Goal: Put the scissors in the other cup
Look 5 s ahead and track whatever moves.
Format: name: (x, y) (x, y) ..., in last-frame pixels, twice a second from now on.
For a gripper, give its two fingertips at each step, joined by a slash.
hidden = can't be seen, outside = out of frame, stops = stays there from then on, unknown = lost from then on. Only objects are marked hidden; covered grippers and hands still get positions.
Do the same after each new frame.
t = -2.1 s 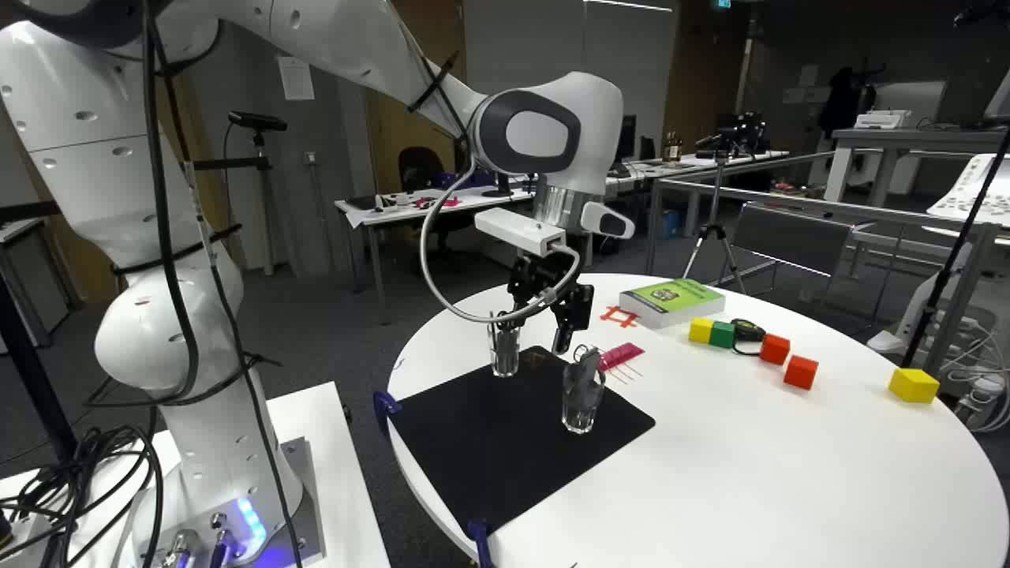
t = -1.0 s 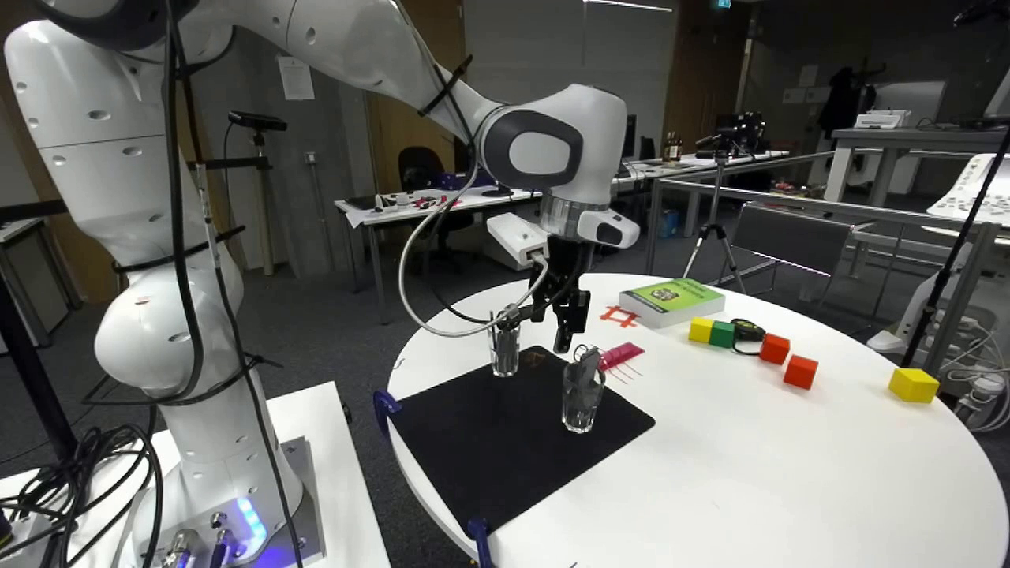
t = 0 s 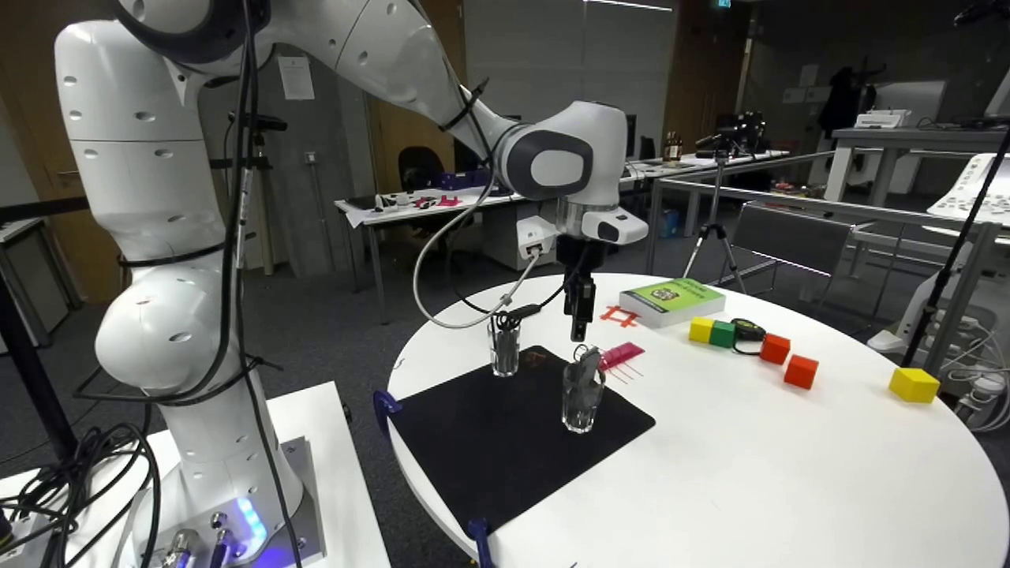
small metal scissors: (581, 379) (581, 379) (581, 379) (581, 379) (581, 379) (581, 379) (581, 379) (579, 376) (579, 374) (581, 367) (589, 336)
gripper: (579, 342)/(571, 317) (578, 343)/(576, 320) (583, 343)/(590, 321) (576, 350)/(586, 328) (578, 354)/(588, 333) (582, 356)/(590, 338) (585, 353)/(588, 347) (585, 348)/(586, 346) (582, 345)/(583, 344) (585, 339)/(585, 338) (591, 310)/(591, 309)

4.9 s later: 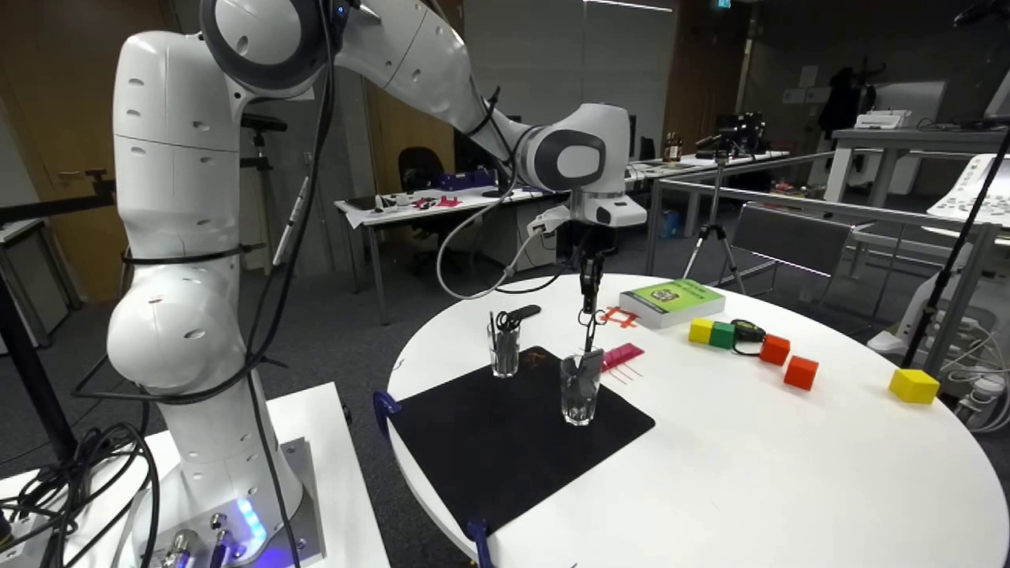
small metal scissors: (589, 341) (587, 303) (570, 261) (569, 258) (568, 259) (565, 260) (549, 255) (528, 254) (507, 261) (496, 268) (494, 274)
gripper: (591, 314)/(591, 313) (588, 274)/(589, 273) (566, 230)/(566, 229) (565, 233)/(565, 232) (565, 233)/(565, 232) (563, 234)/(563, 233) (546, 228)/(545, 227) (523, 232)/(523, 231) (506, 236)/(505, 236) (491, 247)/(490, 246) (493, 253)/(492, 252)

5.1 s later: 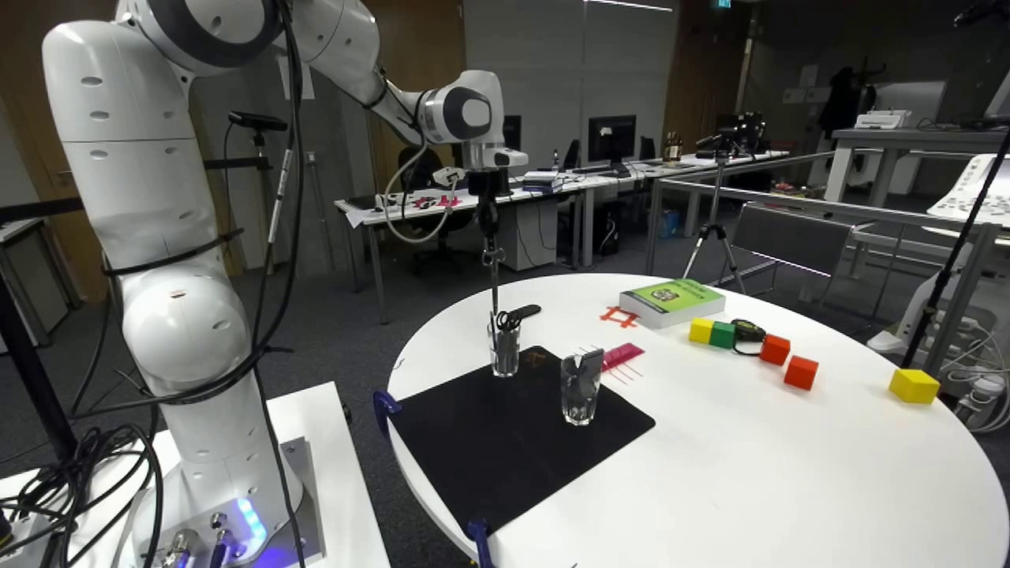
small metal scissors: (494, 276) (498, 281) (500, 283) (500, 285) (499, 287) (500, 293) (499, 298) (498, 304) (498, 309) (499, 315) (499, 323)
gripper: (492, 253)/(492, 253) (497, 257)/(496, 257) (500, 259)/(499, 258) (497, 259)/(496, 258) (497, 262)/(496, 261) (498, 269)/(497, 268) (497, 274)/(496, 273) (497, 281)/(497, 280) (495, 286)/(494, 285) (497, 291)/(496, 290) (498, 299)/(497, 298)

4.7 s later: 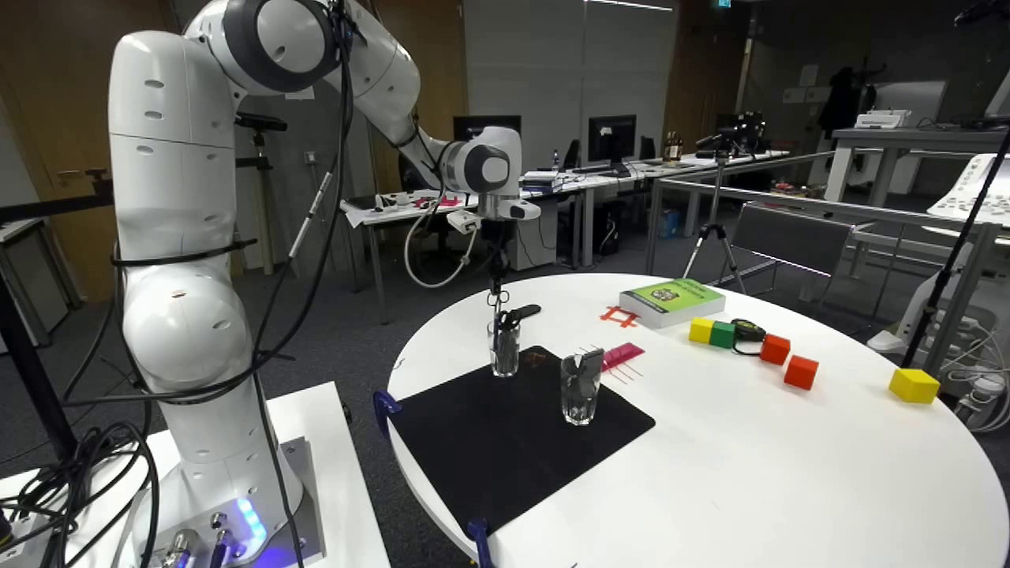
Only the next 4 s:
small metal scissors: (499, 319) (499, 326) (499, 334) stops
gripper: (497, 295)/(496, 294) (499, 303)/(498, 302) (499, 308)/(495, 304) (505, 305)/(495, 295) (516, 289)/(504, 278) (523, 267)/(510, 257) (520, 245)/(507, 237) (513, 222)/(497, 216) (507, 212)/(491, 207)

